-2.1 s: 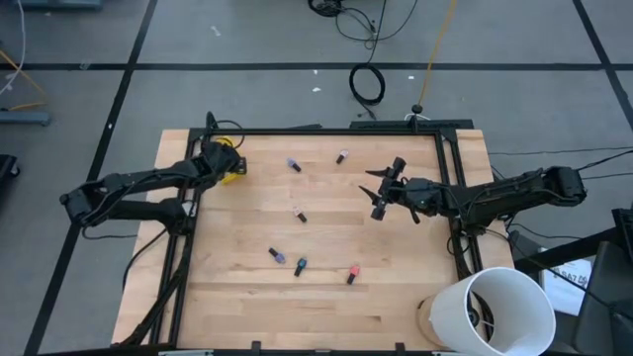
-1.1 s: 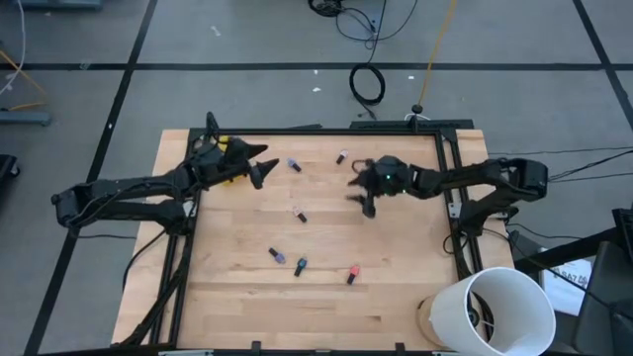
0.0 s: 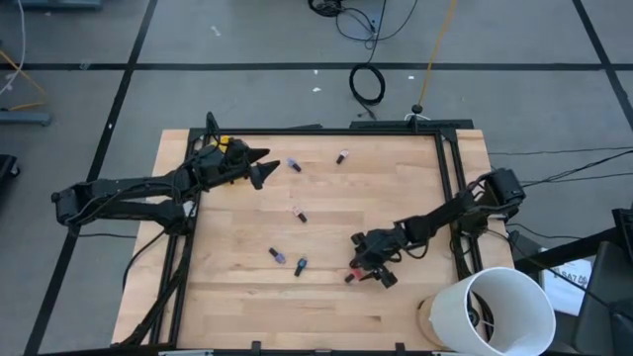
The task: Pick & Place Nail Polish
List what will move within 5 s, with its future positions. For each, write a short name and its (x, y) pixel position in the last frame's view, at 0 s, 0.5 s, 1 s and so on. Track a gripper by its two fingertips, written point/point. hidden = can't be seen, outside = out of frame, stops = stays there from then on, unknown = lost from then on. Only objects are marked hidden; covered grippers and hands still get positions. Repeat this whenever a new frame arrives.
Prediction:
pink nail polish bottle: (353, 275) (349, 270) (339, 248) (336, 224) (324, 213) (274, 225) (223, 237) (226, 236) (226, 235) hidden hidden
robot's left gripper: (272, 150)/(281, 161) (271, 149)/(281, 161) (271, 151)/(281, 163) (284, 170)/(291, 183) (293, 171)/(300, 186) (293, 172)/(300, 185) (292, 174)/(299, 187) (290, 179)/(298, 192) (237, 209)/(254, 219) (218, 228)/(236, 237) (219, 237)/(238, 247)
robot's right gripper: (359, 280)/(351, 269) (354, 271)/(351, 266) (344, 250)/(342, 246) (342, 213)/(342, 208) (340, 211)/(340, 207) stops

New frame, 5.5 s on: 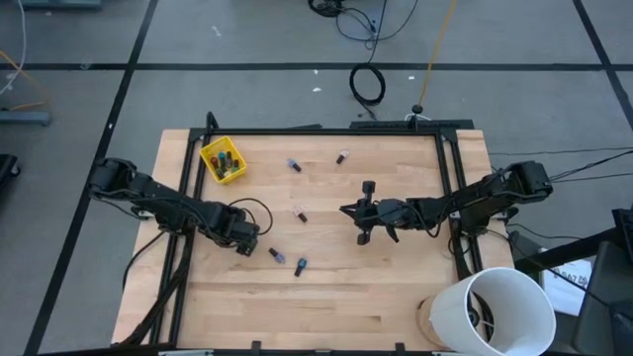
robot's left gripper: (220, 236)/(238, 245) (230, 230)/(246, 240) (231, 233)/(248, 242) (237, 235)/(243, 239) (241, 231)/(246, 233) (253, 205)/(258, 207) (225, 164)/(231, 164) (216, 151)/(222, 150) (215, 156)/(227, 155) (226, 153)/(245, 157) (269, 161)/(282, 177)

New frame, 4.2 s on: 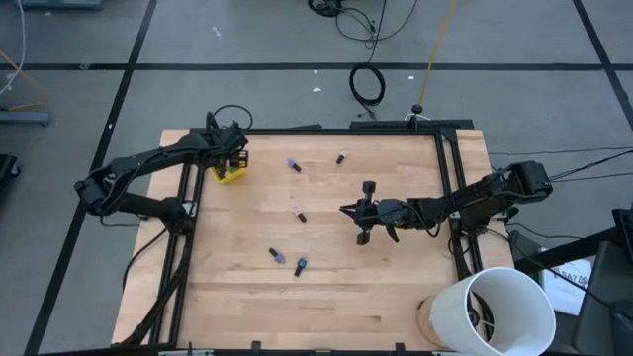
robot's left gripper: (213, 156)/(231, 157) (245, 147)/(262, 156) (269, 162)/(281, 179) (265, 166)/(276, 181) (276, 176)/(285, 192) (284, 176)/(290, 193) stops
robot's right gripper: (339, 208)/(339, 207) (339, 208)/(339, 207) (341, 195)/(341, 194) (339, 193)/(339, 192) (342, 166)/(346, 155) (332, 149)/(338, 140) (340, 153)/(346, 145) (336, 175)/(339, 167) (335, 190)/(335, 180) (339, 197)/(337, 185) (353, 190)/(352, 178)

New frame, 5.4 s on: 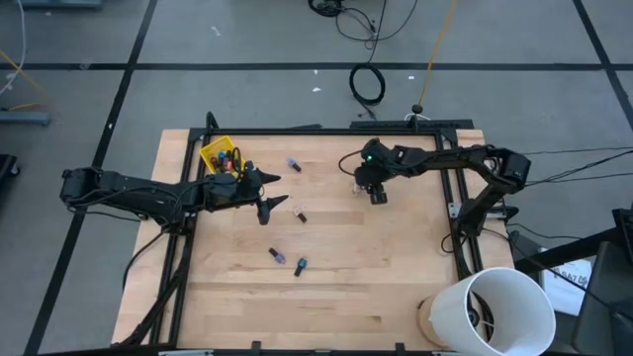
pale lilac nail polish bottle: (358, 188) (358, 186) (355, 182) (353, 181) (351, 180) (348, 180) (344, 180) (336, 181) (320, 184) stops
robot's left gripper: (283, 178)/(289, 195) (283, 178)/(289, 195) (283, 178)/(289, 195) (283, 178)/(289, 195) (283, 178)/(289, 195) (283, 178)/(289, 195) (283, 178)/(289, 195) (283, 180)/(290, 196) (293, 179)/(301, 189) (303, 178)/(310, 185) (324, 185)/(331, 193)
robot's right gripper: (359, 188)/(357, 178) (359, 190)/(358, 182) (356, 189)/(356, 181) (351, 188)/(353, 180) (352, 189)/(355, 182) (349, 186)/(352, 178) (351, 184)/(352, 181) (337, 184)/(338, 181) (326, 184)/(327, 181) (323, 188)/(324, 185) (323, 189)/(323, 186)

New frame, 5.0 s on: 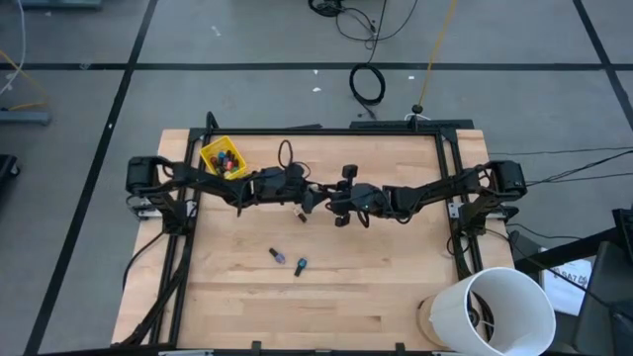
pale lilac nail polish bottle: (319, 188) (319, 188) (319, 189) (319, 191) (314, 200) (302, 205) (268, 184) (239, 165) hidden hidden hidden
robot's left gripper: (324, 185)/(331, 193) (326, 189)/(331, 195) (327, 189)/(328, 190) (324, 187)/(325, 189) (319, 197)/(320, 201) (310, 205)/(310, 208) (277, 182)/(278, 185) (235, 153)/(237, 154) (221, 157)/(225, 157) stops
robot's right gripper: (323, 189)/(323, 186) (323, 190)/(324, 187) (324, 189)/(324, 187) (328, 197)/(331, 181) (340, 199)/(341, 183) (353, 185)/(356, 171) stops

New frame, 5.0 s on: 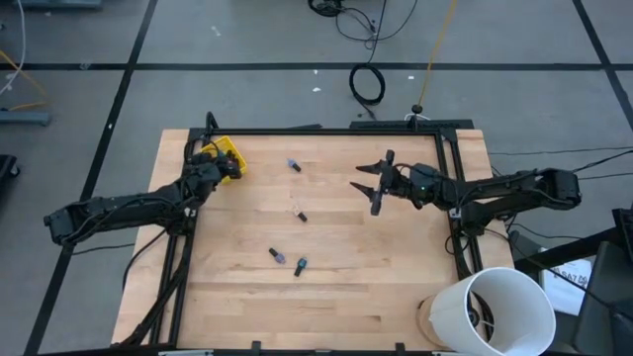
robot's left gripper: (222, 155)/(228, 155) (226, 154)/(232, 154) (235, 153)/(240, 154) (240, 156)/(245, 158) (266, 166)/(270, 171) (294, 155)/(299, 168) (298, 152)/(302, 164) (291, 160)/(293, 170) (291, 161)/(293, 171) (291, 167)/(292, 170) (291, 174)/(291, 179)
robot's right gripper: (351, 181)/(355, 168) (324, 185)/(329, 173) (294, 174)/(299, 164) (293, 174)/(297, 166) (314, 183)/(314, 174) (349, 177)/(349, 167) (353, 180)/(353, 171) stops

